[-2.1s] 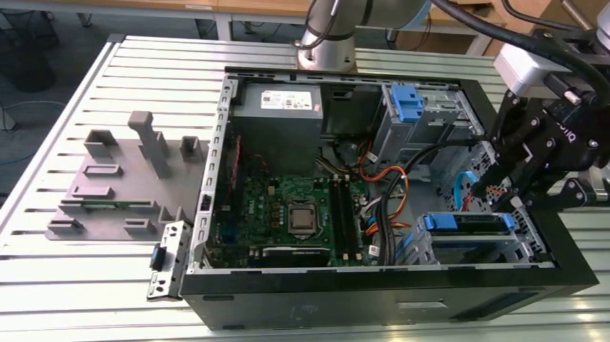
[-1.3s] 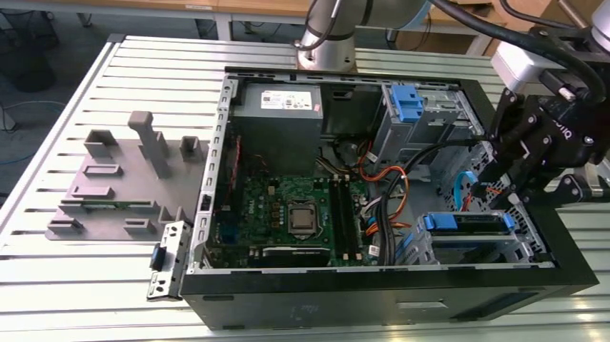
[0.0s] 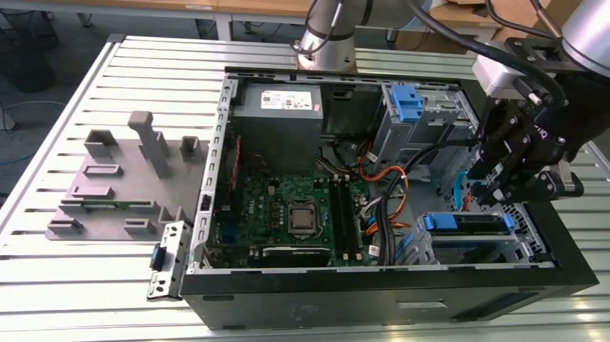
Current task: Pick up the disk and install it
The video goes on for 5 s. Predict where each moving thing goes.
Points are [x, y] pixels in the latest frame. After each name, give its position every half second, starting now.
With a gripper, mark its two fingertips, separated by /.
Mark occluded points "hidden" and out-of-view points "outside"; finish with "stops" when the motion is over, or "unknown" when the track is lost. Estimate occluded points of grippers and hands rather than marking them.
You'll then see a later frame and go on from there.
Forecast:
black two-finger gripper: [468, 178]/[478, 202] [468, 178]/[478, 203] [468, 179]/[478, 203] [468, 180]/[478, 205] [468, 182]/[479, 207] [469, 184]/[479, 209] [470, 186]/[479, 209] [471, 187]/[479, 209] [472, 189]/[479, 209] [473, 191]/[479, 209] [474, 194]/[478, 207]

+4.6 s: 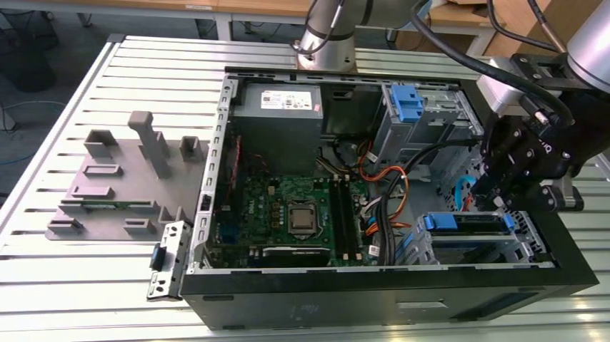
black two-finger gripper: [474, 191]/[479, 209] [474, 195]/[477, 207] [474, 197]/[477, 206] [474, 197]/[477, 206] [474, 200]/[477, 209] stops

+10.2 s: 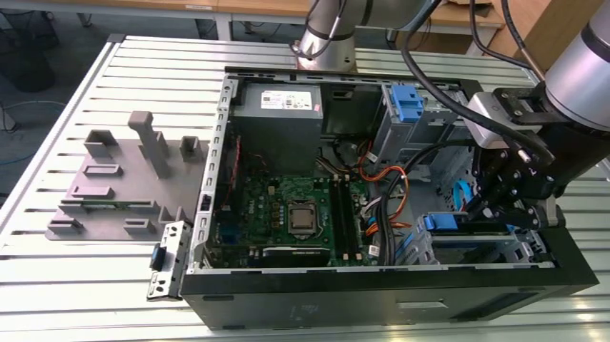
orange-wired power cable with black connector: [465, 209] [465, 209] [465, 209] [465, 209] [465, 209] [465, 208] [469, 204] [471, 201] [473, 199] stops
black two-finger gripper: [465, 209]/[466, 219] [465, 210]/[465, 220] [464, 210]/[465, 220] [464, 211]/[465, 220] [465, 211]/[466, 219] [466, 210]/[467, 218] [471, 204]/[474, 212] [475, 201]/[478, 208] [478, 199]/[480, 207] stops

